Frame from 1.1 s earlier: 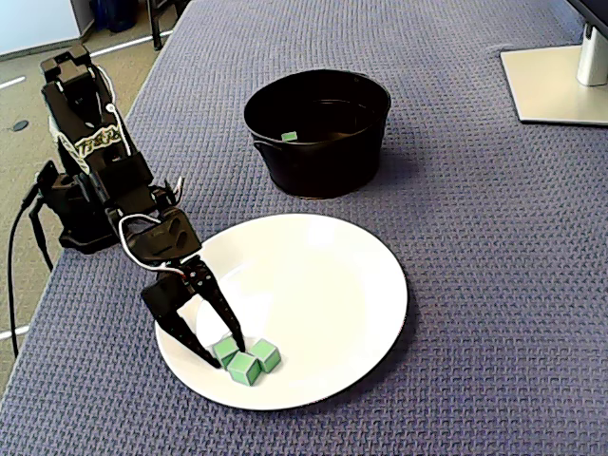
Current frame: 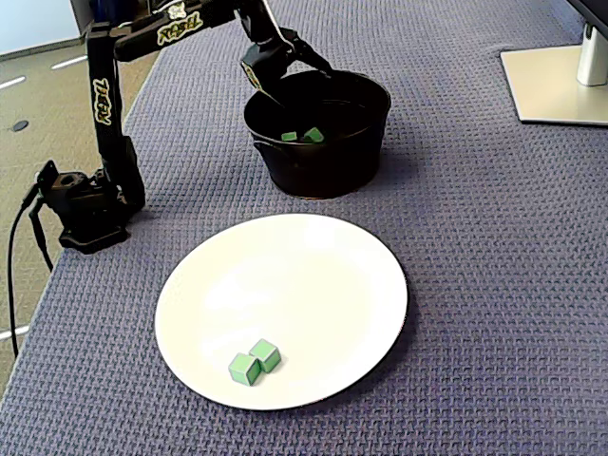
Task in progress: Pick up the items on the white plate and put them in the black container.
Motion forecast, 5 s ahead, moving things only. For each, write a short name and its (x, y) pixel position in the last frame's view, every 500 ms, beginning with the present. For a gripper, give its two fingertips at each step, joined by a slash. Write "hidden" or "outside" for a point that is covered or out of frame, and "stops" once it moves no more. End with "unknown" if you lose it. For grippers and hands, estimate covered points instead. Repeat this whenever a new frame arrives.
green cube: (244, 369) (244, 369) (244, 369) (242, 368) (250, 270) (290, 93) (320, 145) (302, 149) stops
green cube: (265, 355) (265, 355) (265, 355) (263, 353) (256, 346) (255, 346) (255, 346) (255, 346) (255, 346) (257, 343) (252, 347)
black robot gripper: (294, 112)/(333, 75) (216, 244)/(258, 205) (186, 341)/(224, 357) (222, 350)/(261, 361) (238, 268)/(267, 270) (273, 93)/(305, 76) (285, 146)/(314, 125) (207, 272)/(243, 266) (212, 333)/(267, 323) (224, 357)/(272, 344) (230, 352)/(265, 342)

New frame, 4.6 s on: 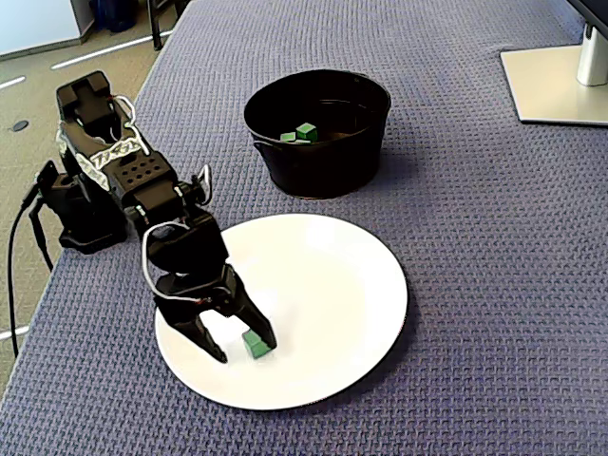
green cube: (257, 343) (251, 348) (247, 351) (247, 351) (245, 351) (241, 332) (269, 190) hidden hidden hidden hidden
black robot gripper: (226, 362)/(274, 348) (231, 350)/(262, 341) (230, 345)/(260, 335) (220, 354)/(267, 335) (218, 369)/(262, 347) (228, 345)/(257, 333) (256, 196)/(284, 188) (297, 101)/(321, 82) (236, 72)/(251, 60) (189, 89)/(198, 84) (188, 170)/(196, 160)

